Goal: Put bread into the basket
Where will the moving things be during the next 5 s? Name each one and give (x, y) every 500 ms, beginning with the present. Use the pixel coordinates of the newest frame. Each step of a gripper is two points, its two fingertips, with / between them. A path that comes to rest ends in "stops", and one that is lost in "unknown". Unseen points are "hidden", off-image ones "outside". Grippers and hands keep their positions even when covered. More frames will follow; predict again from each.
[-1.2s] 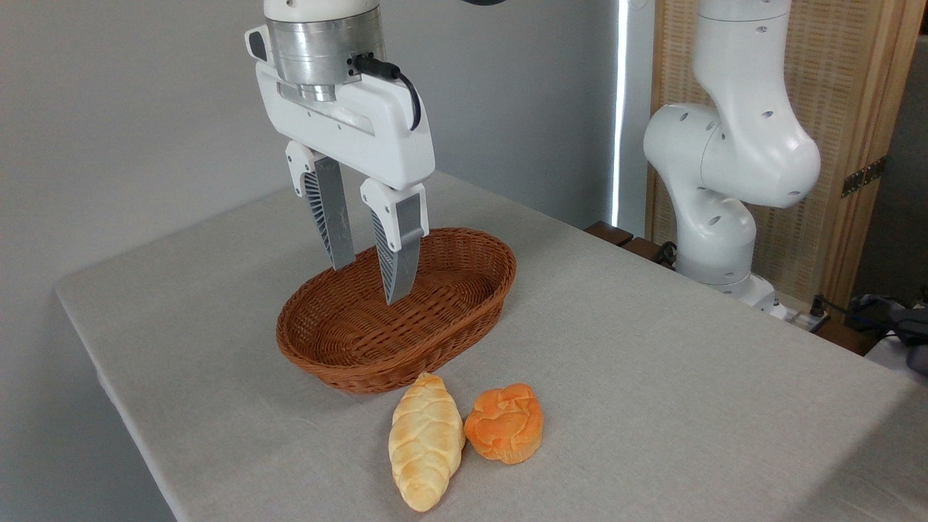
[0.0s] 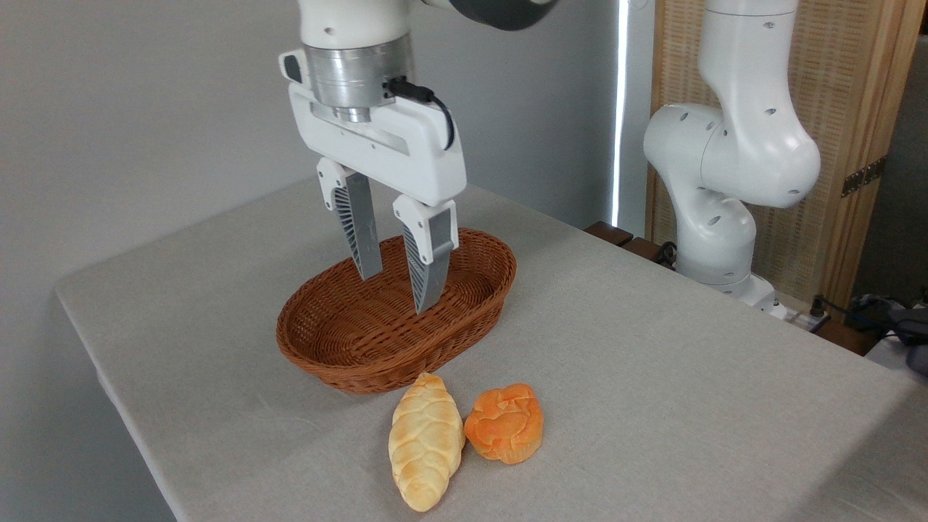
round orange bread roll: (505, 423) (505, 423) (505, 423) (505, 423) (505, 424) (504, 425) (503, 426) (503, 426) (499, 378) (445, 298) (366, 293)
robot gripper: (370, 278)/(423, 312) (439, 312)/(493, 348) (490, 344)/(542, 384) (492, 354)/(535, 397) (491, 373)/(532, 417) (487, 389)/(522, 434) (488, 399)/(517, 438) (490, 406)/(513, 434) (488, 361)/(509, 382) (434, 280)/(456, 300) (357, 278)/(376, 295)

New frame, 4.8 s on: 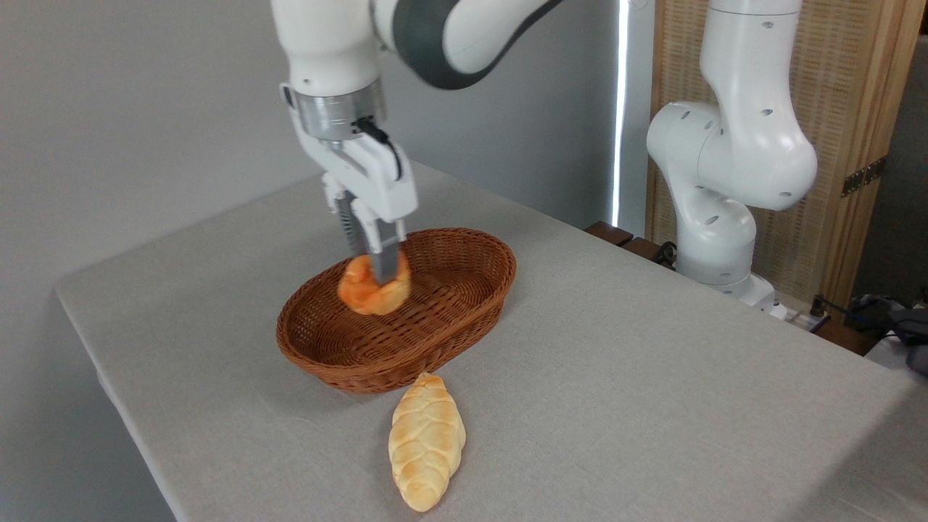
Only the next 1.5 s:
round orange bread roll: (374, 283) (354, 307) (368, 313) (370, 325)
robot gripper: (365, 267)/(384, 284) (345, 294)/(362, 310) (339, 294)/(370, 320) (342, 262)/(377, 293)

